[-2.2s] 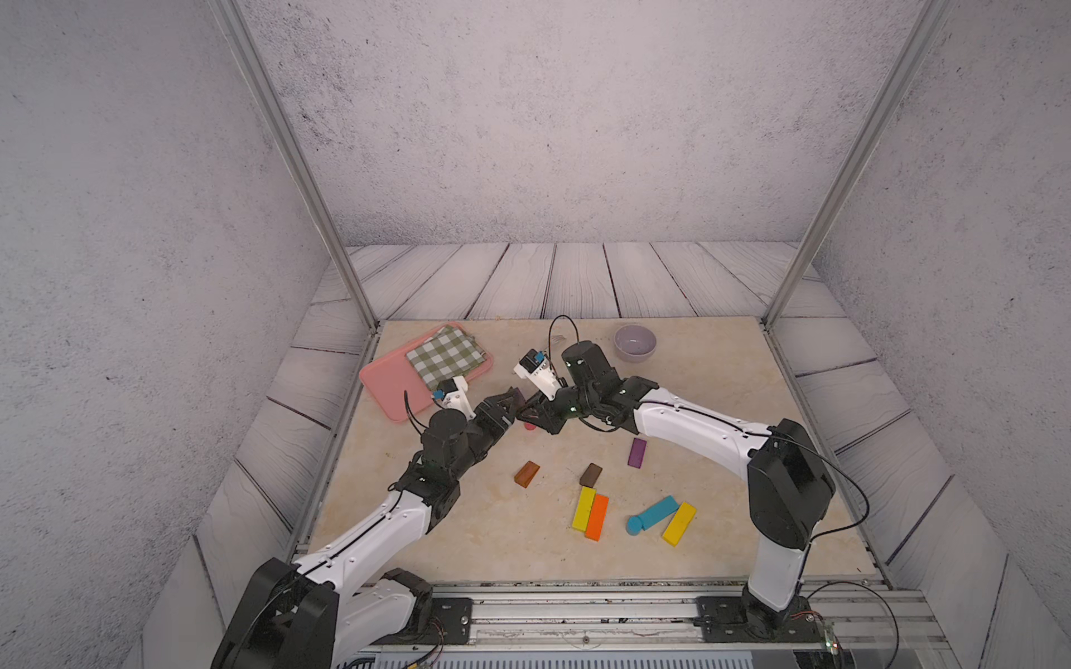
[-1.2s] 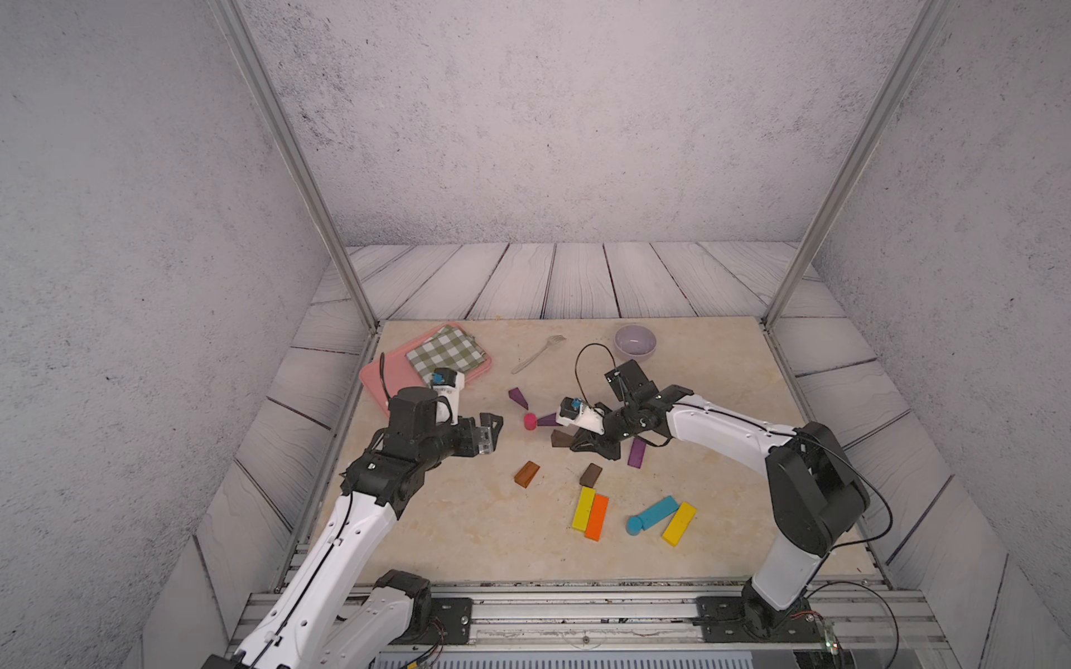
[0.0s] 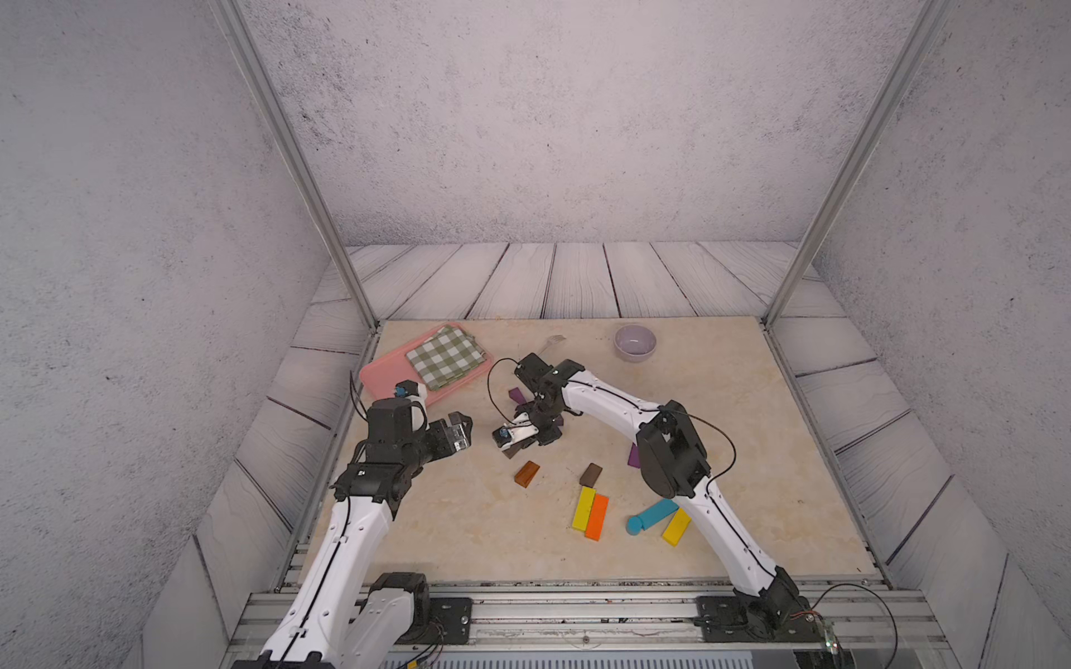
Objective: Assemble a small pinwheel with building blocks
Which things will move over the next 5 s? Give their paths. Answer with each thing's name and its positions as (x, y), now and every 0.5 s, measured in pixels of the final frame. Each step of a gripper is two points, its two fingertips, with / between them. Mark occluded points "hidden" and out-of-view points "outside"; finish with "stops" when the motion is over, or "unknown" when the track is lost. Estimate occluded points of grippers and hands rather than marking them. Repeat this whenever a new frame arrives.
robot's left gripper: (432, 433)/(470, 421) (434, 434)/(471, 421) (442, 429)/(478, 417) (505, 426)/(531, 440) (511, 439)/(527, 452) (511, 437)/(519, 444) (514, 434)/(519, 439) (508, 429)/(524, 442) (486, 401)/(527, 411) (497, 464)/(533, 462) (519, 472)/(549, 473)
robot's right gripper: (522, 448)/(520, 444) (523, 451)/(514, 437) (540, 453)/(541, 411) (626, 427)/(665, 405) (637, 431)/(677, 417) (636, 431)/(676, 416) (636, 431)/(676, 417) (636, 431)/(677, 417) (661, 423)/(706, 414) stops

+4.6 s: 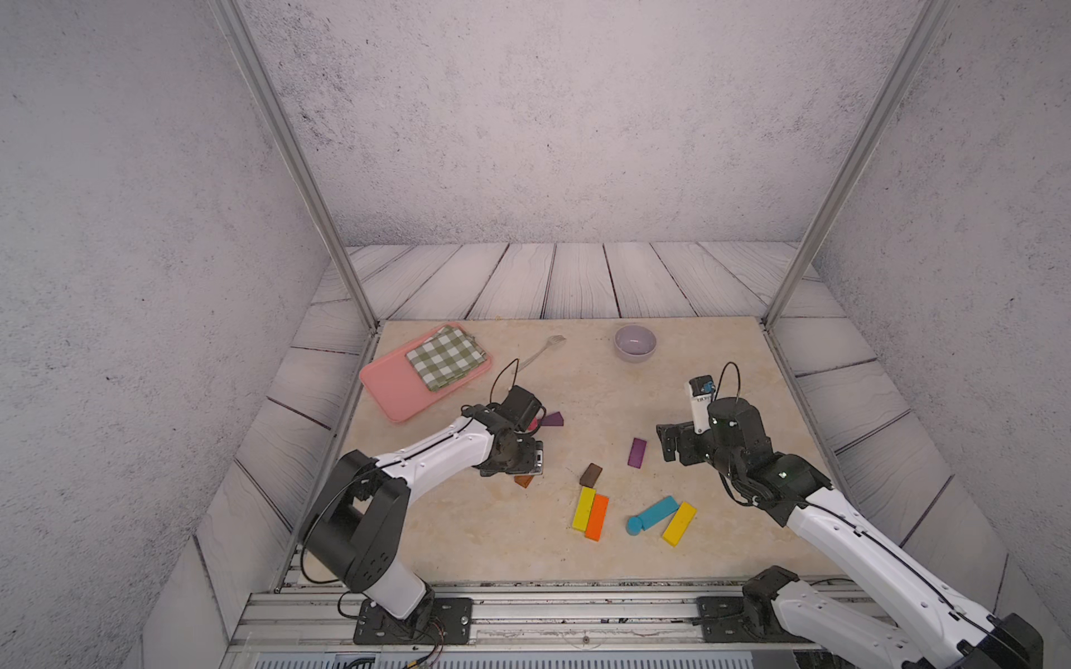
orange-brown wedge block: (525, 473) (535, 476) (566, 479) (587, 480) stops
brown block: (591, 475) (591, 475) (605, 481) (616, 485) stops
yellow bar block: (582, 508) (582, 508) (583, 509) (584, 510) (584, 510) (578, 508) (568, 507) (564, 506) (564, 505) (545, 468) (535, 454)
robot's left gripper: (501, 468)/(537, 466) (524, 474)/(553, 474) (586, 470)/(611, 467) (565, 449)/(607, 449) (546, 498)/(589, 505) (544, 502)/(587, 513) (528, 499)/(570, 510) (547, 500)/(576, 514) (556, 501)/(569, 506) (526, 457)/(540, 456) (526, 455)/(540, 454)

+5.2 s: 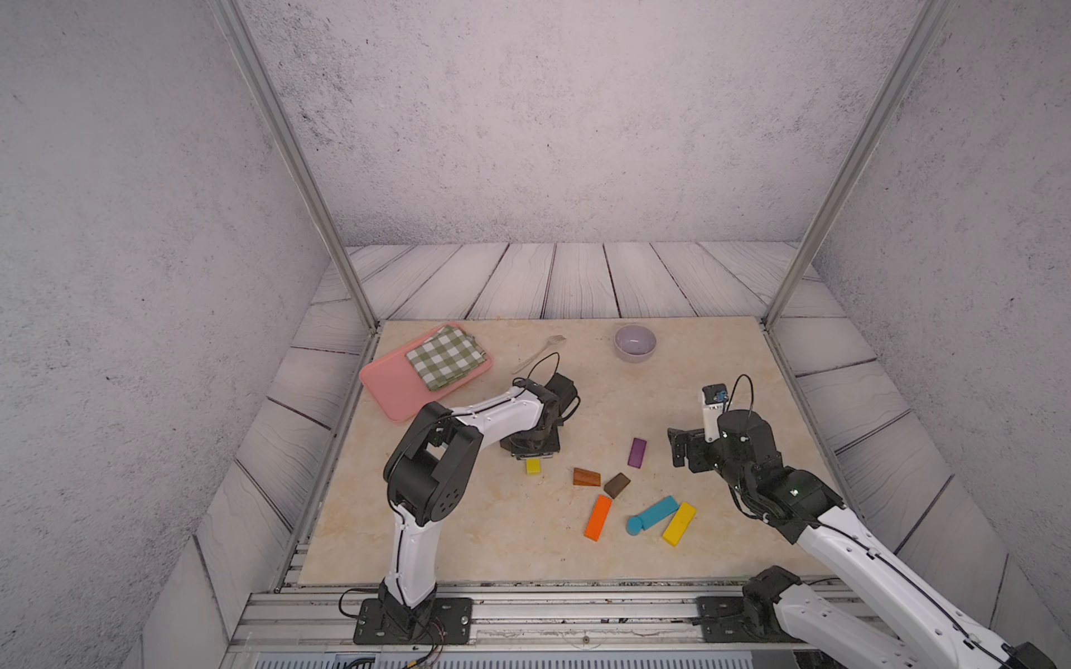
orange bar block: (597, 517) (597, 517) (597, 517) (594, 517) (589, 518) (585, 518) (547, 513) (537, 507) (535, 502) stops
robot's left gripper: (526, 456)/(539, 455) (519, 457)/(544, 456) (523, 439)/(559, 440) (582, 499)/(613, 517) (582, 507)/(606, 520) (586, 512)/(600, 518) (533, 511)/(548, 510) (528, 505)/(543, 504) stops

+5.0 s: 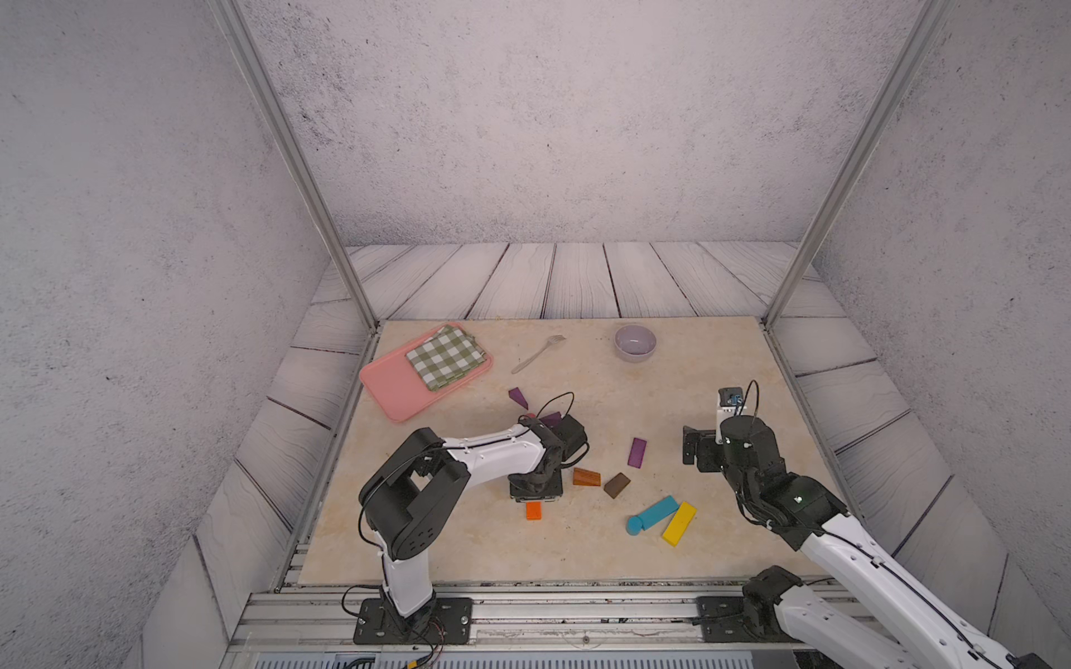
robot's left gripper: (526, 497)/(540, 496) (526, 496)/(540, 496) (525, 494)/(540, 494) (518, 491)/(541, 490) (510, 481)/(545, 480) (465, 432)/(511, 427) (457, 439)/(502, 436) stops
robot's right gripper: (687, 428)/(736, 427) (687, 428)/(736, 427) (687, 429)/(736, 428) (686, 429)/(736, 428) (674, 434)/(719, 431) (632, 500)/(657, 491) (627, 527)/(650, 517) (622, 529)/(641, 519) (628, 520)/(640, 513) (624, 409)/(637, 405) (619, 412)/(631, 409)

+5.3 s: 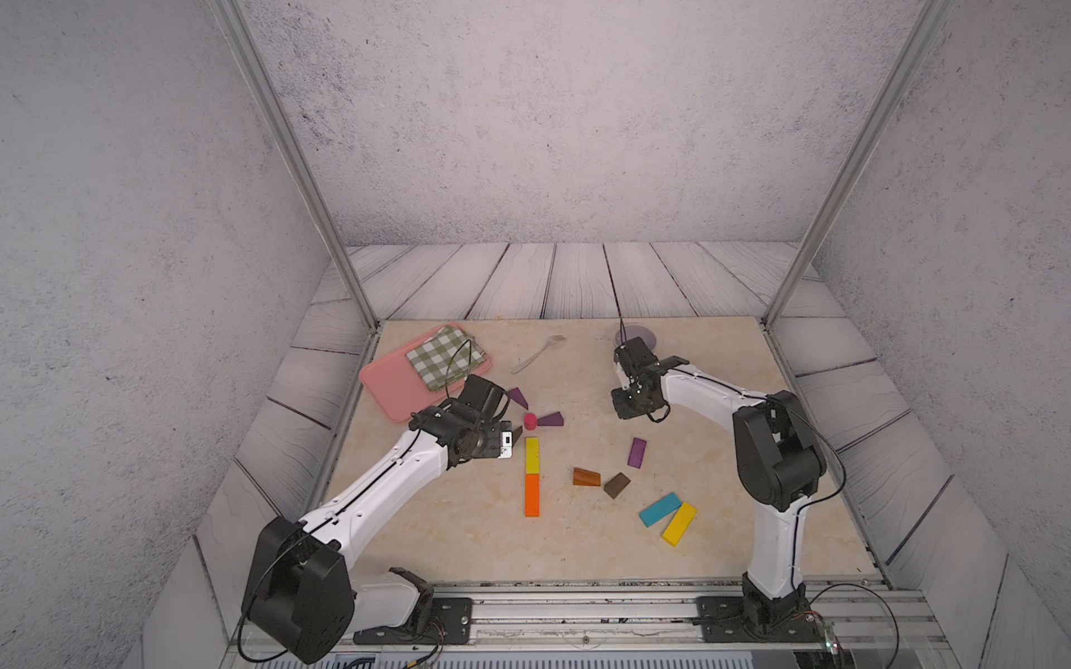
purple wedge block: (638, 452) (638, 452) (638, 452) (638, 452) (638, 453) (628, 435) (622, 417) (625, 409) stops
robot's left gripper: (459, 442)/(503, 441) (459, 444)/(503, 443) (460, 444)/(504, 444) (462, 445)/(506, 445) (463, 446)/(507, 447) (473, 442)/(516, 442) (537, 417)/(571, 417) (596, 419)/(618, 435) (612, 416)/(627, 426) (620, 411)/(634, 419) (627, 411)/(630, 413)
robot's right gripper: (620, 410)/(632, 407) (614, 414)/(634, 409) (624, 420)/(653, 414) (631, 439)/(658, 441) (629, 446)/(645, 447) (620, 443)/(633, 443) (616, 409)/(624, 414) (622, 393)/(628, 401) stops

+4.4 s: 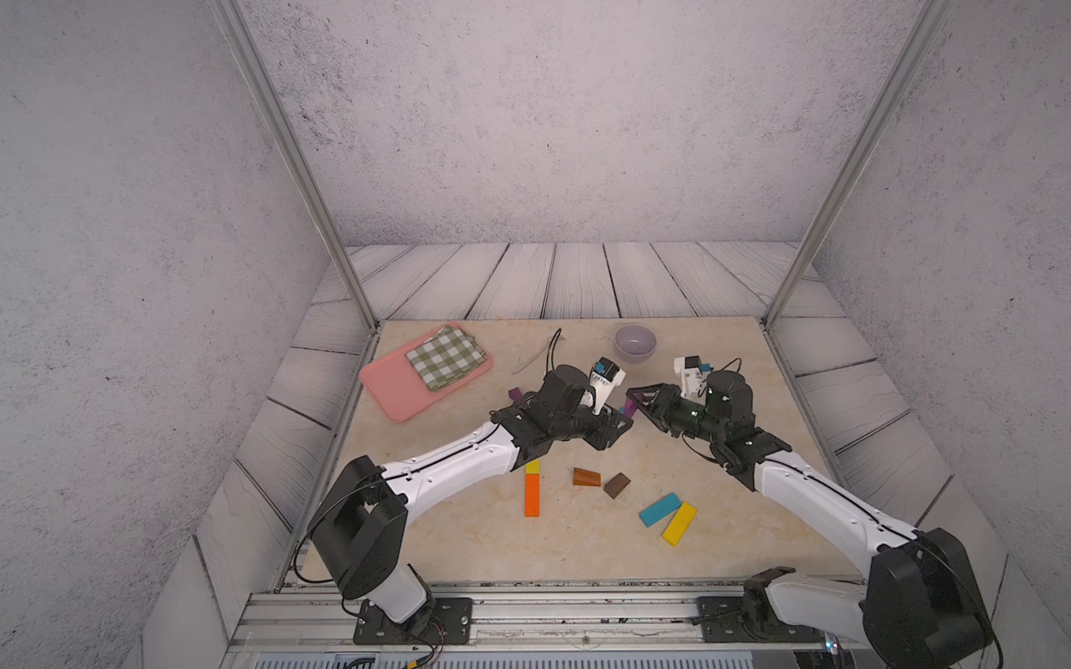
purple wedge block: (631, 406) (629, 405) (595, 395) (587, 403) (592, 418) (598, 434) (600, 443) (602, 448) (600, 446) (621, 427) (648, 404)
robot's left gripper: (618, 414)/(633, 423) (628, 411)/(631, 413) (591, 407)/(594, 410) (573, 421)/(575, 425) (582, 430)/(584, 434) (588, 441)/(590, 445) (592, 453)/(594, 457) (593, 454)/(594, 459) (591, 451)/(595, 462) (559, 410)/(585, 449) (546, 399)/(578, 433)
robot's right gripper: (628, 392)/(634, 400) (629, 392)/(634, 400) (646, 392)/(670, 399) (630, 437)/(644, 397) (633, 468)/(638, 420) (628, 467)/(635, 429) (611, 452)/(615, 416) (604, 461)/(601, 435) (602, 454)/(601, 443) (638, 418)/(641, 408) (657, 396)/(661, 387)

